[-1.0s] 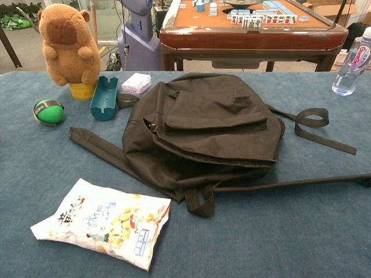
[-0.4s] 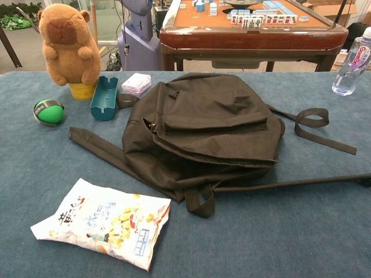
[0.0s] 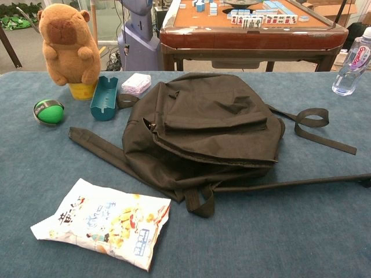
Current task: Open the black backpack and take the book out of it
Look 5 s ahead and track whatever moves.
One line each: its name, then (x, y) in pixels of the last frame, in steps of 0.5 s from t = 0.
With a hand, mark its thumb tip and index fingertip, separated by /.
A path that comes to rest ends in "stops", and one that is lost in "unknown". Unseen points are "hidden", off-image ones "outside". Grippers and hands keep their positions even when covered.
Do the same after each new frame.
black backpack: (202, 134) (202, 134) (202, 134) (202, 134) (202, 135) (198, 146) (195, 155) (193, 152) (192, 147) stops
white and yellow book: hidden hidden hidden hidden (209, 131) (207, 141) (205, 149) stops
white peanut snack bag: (107, 223) (107, 223) (107, 223) (107, 223) (107, 223) (104, 230) (100, 237) stops
left robot hand: outside (57, 144)/(93, 90) (139, 162)/(177, 108) (176, 157)/(200, 122) (184, 142)/(196, 125) (175, 141)/(182, 129) (175, 120)/(180, 103) (170, 95)/(171, 79) (153, 89)/(155, 76) (145, 87)/(146, 74) (143, 87)/(143, 75)
right robot hand: outside outside outside outside outside outside outside (358, 177)/(330, 148) (313, 178)/(289, 151) (254, 182)/(236, 157) (228, 187)/(211, 162)

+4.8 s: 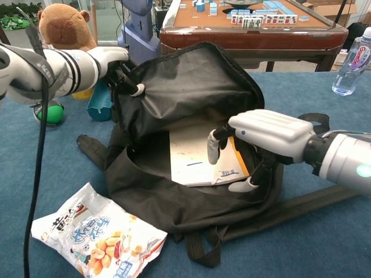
black backpack: (192, 145) (192, 145) (191, 145) (188, 144) (185, 143) (185, 143) (185, 141) (185, 140) (184, 138) (184, 144) (187, 155)
white and yellow book: (205, 150) (205, 150) (204, 149) (201, 147) (196, 142) (192, 133) (193, 119) (232, 85) (310, 37) (337, 52) (330, 72)
left robot hand: (143, 86)/(144, 74) (142, 88)/(142, 76) (141, 90)/(141, 77) (139, 91)/(139, 79) (137, 92)/(137, 79) (136, 90)/(136, 78) (135, 86)/(135, 74) (134, 84)/(135, 71) (123, 88)/(128, 66) (110, 108)/(118, 81) (126, 94)/(139, 89)
right robot hand: (230, 188)/(213, 163) (225, 186)/(208, 161) (220, 186)/(202, 161) (213, 184)/(196, 161) (205, 171)/(192, 156) (197, 146)/(192, 145) (194, 112)/(189, 112) (210, 48)/(201, 51) outside outside (340, 0)/(333, 2)

